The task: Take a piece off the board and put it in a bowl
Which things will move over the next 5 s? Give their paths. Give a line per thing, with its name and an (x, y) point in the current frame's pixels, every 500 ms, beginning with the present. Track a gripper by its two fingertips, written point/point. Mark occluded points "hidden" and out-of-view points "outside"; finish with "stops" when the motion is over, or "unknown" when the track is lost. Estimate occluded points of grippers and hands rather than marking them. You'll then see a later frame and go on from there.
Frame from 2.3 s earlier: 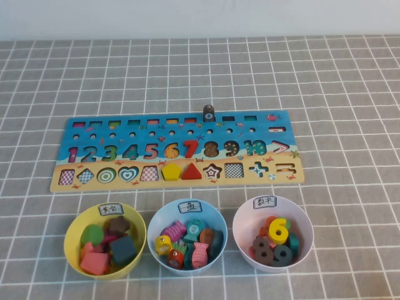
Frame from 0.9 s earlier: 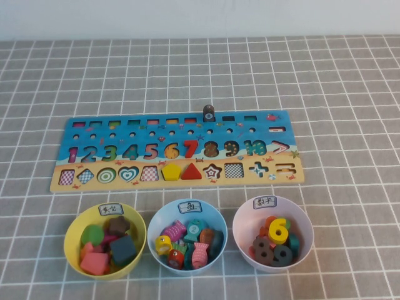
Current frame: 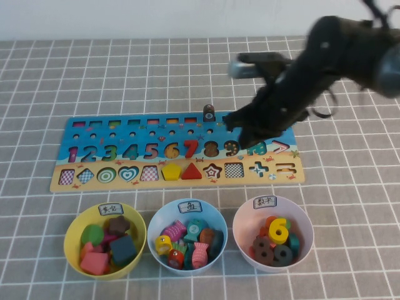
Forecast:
robot's right gripper: (243, 144)/(243, 144) (221, 115)/(221, 115) (195, 110)/(213, 108) (196, 110)/(217, 108) (194, 111)/(217, 108) (193, 111)/(216, 108) (193, 115)/(215, 113) (194, 119)/(216, 117) (192, 116)/(214, 114) (194, 114)/(216, 112) (196, 113)/(214, 112)

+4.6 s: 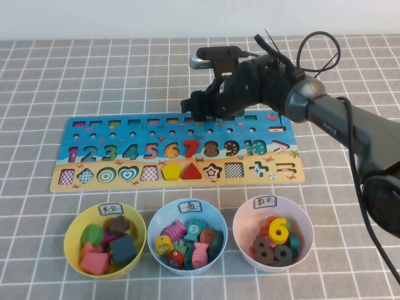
dark brown fish piece: (209, 113) (209, 113) (209, 113) (209, 113) (209, 108) (211, 105) (219, 100) hidden hidden hidden (194, 240)
robot's right gripper: (194, 114)/(216, 112) (196, 113)/(214, 111) (199, 113)/(211, 112) (200, 112)/(211, 111) (201, 111)/(212, 110) (204, 105)/(215, 104) (210, 92)/(222, 91) (252, 119)/(265, 118) (247, 180)/(261, 177) (206, 236)/(220, 231) (178, 235)/(192, 231)

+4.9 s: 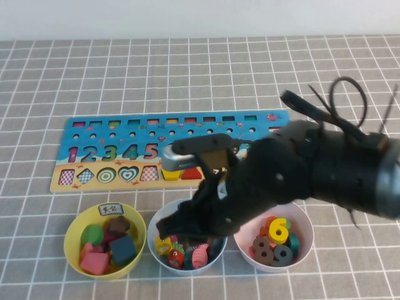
dark brown fish piece: (195, 239) (191, 247) (186, 256) stops
robot's right gripper: (182, 237)/(195, 233) (177, 240)/(191, 235) (177, 243)/(197, 237) (173, 231)/(189, 226) (232, 232)/(233, 232) (321, 292)/(321, 292) outside outside outside outside outside

